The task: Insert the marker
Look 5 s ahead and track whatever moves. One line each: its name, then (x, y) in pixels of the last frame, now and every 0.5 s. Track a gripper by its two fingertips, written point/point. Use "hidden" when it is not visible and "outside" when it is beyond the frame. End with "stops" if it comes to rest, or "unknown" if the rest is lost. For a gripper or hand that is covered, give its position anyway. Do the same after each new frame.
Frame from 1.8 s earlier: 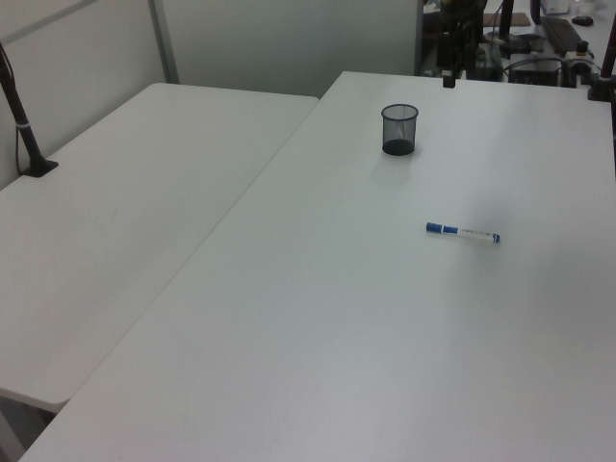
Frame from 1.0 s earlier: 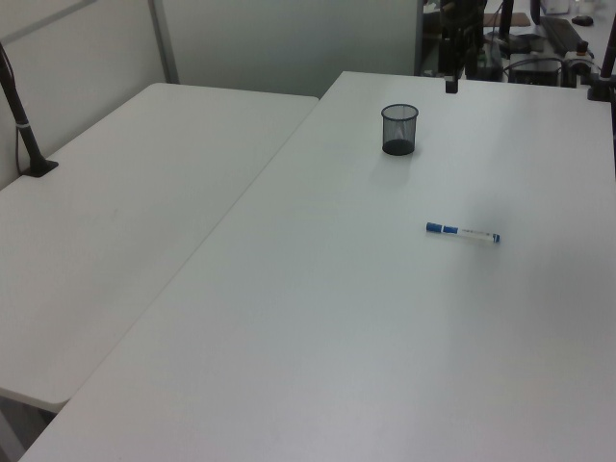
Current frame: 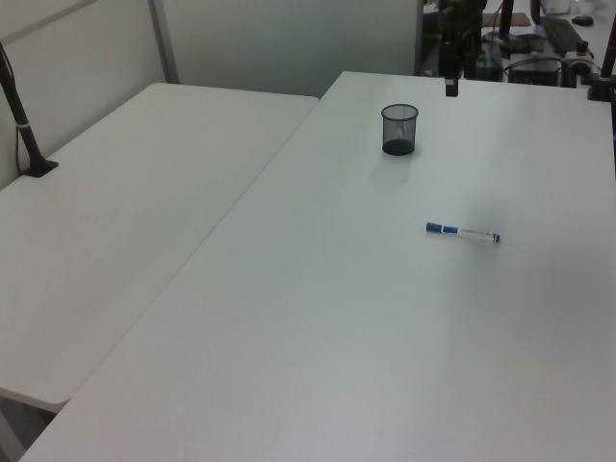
blue and white marker: (463, 233) (463, 233) (463, 233) (463, 233) (463, 233) (463, 233) (463, 233) (463, 233) (463, 234) (459, 226) (440, 182)
gripper: (469, 79)/(452, 96) (461, 114)/(448, 133) (462, 155)/(453, 175) (449, 174)/(438, 194) (451, 202)/(440, 222) (441, 210)/(431, 224) (440, 216)/(431, 230) (438, 223)/(432, 233) (436, 226)/(433, 231) (435, 224)/(432, 228) (416, 176)/(412, 180)

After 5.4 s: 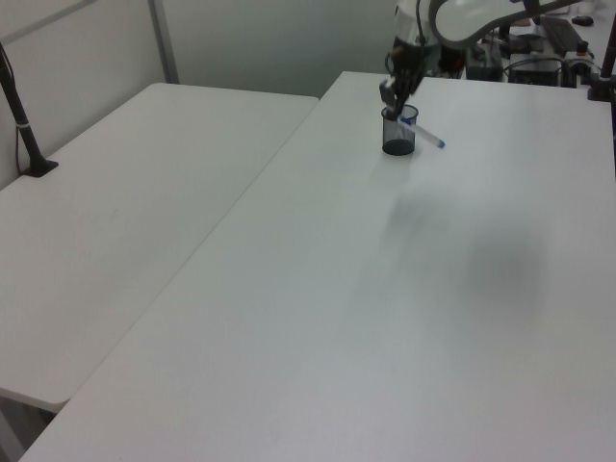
blue and white marker: (416, 129) (406, 89) (399, 74) (394, 86) (392, 93) (393, 116) (397, 121) stops
gripper: (396, 115)/(391, 118) (390, 65)/(385, 67) (387, 50)/(382, 53) (383, 63)/(377, 65) (380, 71)/(375, 74) (388, 86)/(377, 92) (391, 78)/(375, 87) (405, 87)/(386, 96) (431, 98)/(408, 112) (447, 100)/(427, 118) (453, 98)/(439, 117)

